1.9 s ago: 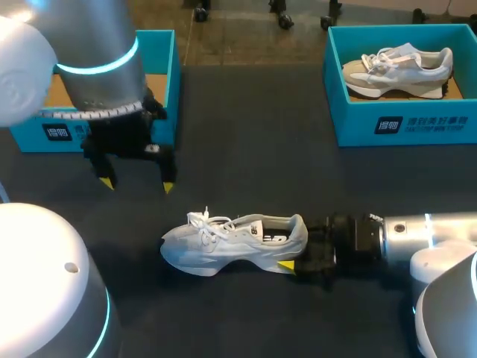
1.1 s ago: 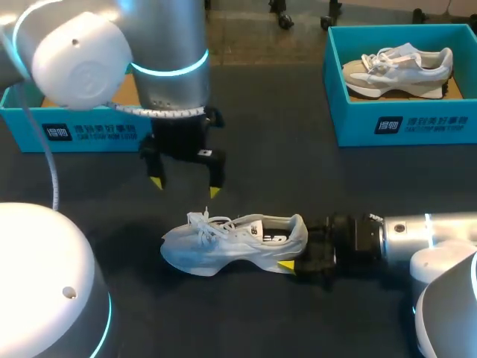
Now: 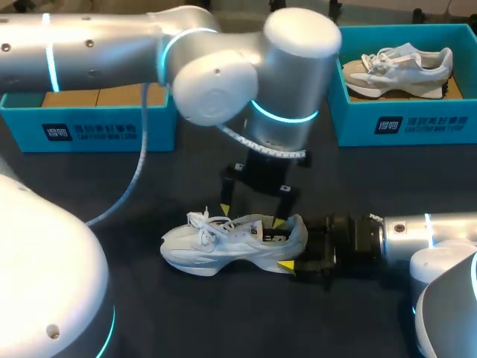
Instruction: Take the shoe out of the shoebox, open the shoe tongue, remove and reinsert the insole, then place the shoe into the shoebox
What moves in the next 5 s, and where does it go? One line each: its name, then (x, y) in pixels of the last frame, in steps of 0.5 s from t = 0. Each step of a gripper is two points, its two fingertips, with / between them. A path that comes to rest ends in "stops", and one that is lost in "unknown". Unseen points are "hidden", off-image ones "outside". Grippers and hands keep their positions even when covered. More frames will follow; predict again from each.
robot's left gripper: (230, 212)/(272, 222) (227, 219)/(267, 231) (219, 224)/(257, 237) (214, 218)/(253, 231) (223, 220)/(238, 225) (221, 217)/(223, 218) (198, 209)/(200, 209) (182, 218)/(184, 218) (174, 227)/(176, 226) (162, 228)/(178, 227) (144, 198)/(179, 198)

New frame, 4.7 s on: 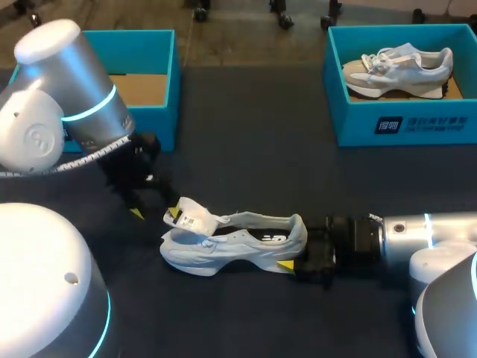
robot's left gripper: (149, 216)/(175, 215) (153, 188)/(181, 190) (168, 151)/(188, 160) (187, 169)/(187, 170) (204, 174)/(204, 174) (216, 194)/(216, 194) (236, 212)/(236, 213) (245, 216)/(244, 217) (255, 222)/(255, 222) (268, 228)/(268, 229) (269, 231)/(269, 232)

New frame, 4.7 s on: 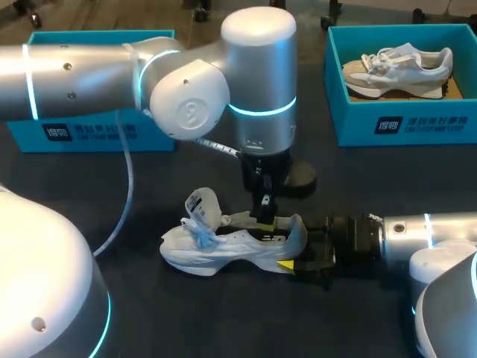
blue and black insole: (234, 245) (234, 245) (234, 245) (234, 245) (234, 245) (234, 245) (234, 242) (234, 237) (234, 233) (235, 228) (239, 225)
robot's left gripper: (268, 229)/(268, 229) (266, 238)/(266, 238) (252, 248)/(252, 248) (245, 247)/(242, 258) (247, 243)/(244, 259) (246, 237)/(245, 249) (247, 237)/(246, 240) (244, 230)/(244, 232) (240, 223)/(240, 224) (241, 213)/(241, 214) (245, 210)/(245, 211)

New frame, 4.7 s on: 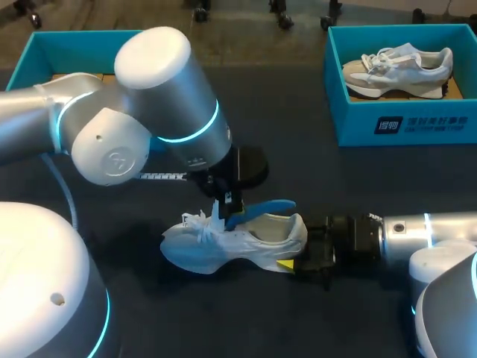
blue and black insole: (236, 225) (241, 225) (246, 225) (251, 225) (252, 225) (253, 225) (253, 223) (260, 216) (280, 204) (290, 183) (277, 163)
robot's left gripper: (240, 211)/(240, 212) (252, 212)/(252, 213) (268, 207)/(267, 226) (264, 202)/(266, 231) (267, 206)/(270, 232) (267, 207)/(271, 228) (267, 210)/(270, 224) (279, 211)/(280, 213) (300, 199)/(301, 201) (316, 181)/(315, 183) (305, 153)/(304, 155)

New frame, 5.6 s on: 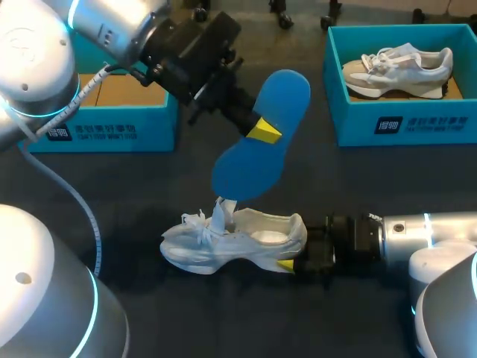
blue and black insole: (260, 139) (244, 134) (229, 128) (217, 122) (204, 119) (202, 113) stops
robot's left gripper: (279, 136)/(278, 138) (264, 106)/(263, 108) (246, 122)/(245, 124) (231, 109)/(230, 111) (212, 104)/(211, 105) (210, 97)/(210, 99) (213, 94)/(212, 96) stops
robot's right gripper: (278, 263)/(282, 233) (278, 263)/(282, 233) (278, 263)/(282, 233) (278, 263)/(282, 233) (278, 263)/(282, 233) (278, 263)/(282, 233) (283, 262)/(288, 229) (297, 251)/(301, 219) (299, 237)/(304, 206) (292, 237)/(295, 204) (288, 246)/(292, 211)

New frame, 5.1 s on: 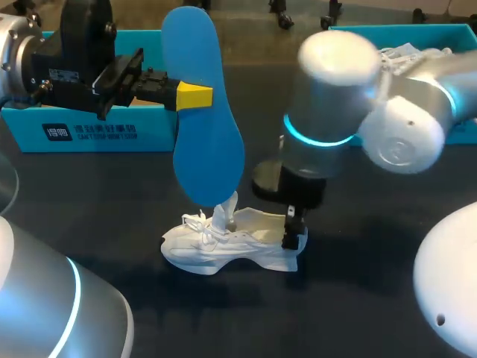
white sneaker: (235, 242) (235, 242) (235, 242) (235, 242) (235, 242) (235, 242) (237, 232) (235, 231) (239, 230) (251, 226) (257, 224)
robot's right gripper: (288, 249)/(293, 214) (284, 247)/(287, 210) (273, 228)/(275, 191) (263, 233)/(265, 199) (264, 230)/(266, 213) (264, 224)/(265, 223) (270, 222)/(270, 221) (270, 227)/(271, 225) (268, 241)/(270, 241) (273, 242)/(275, 242) (269, 249)/(271, 249)

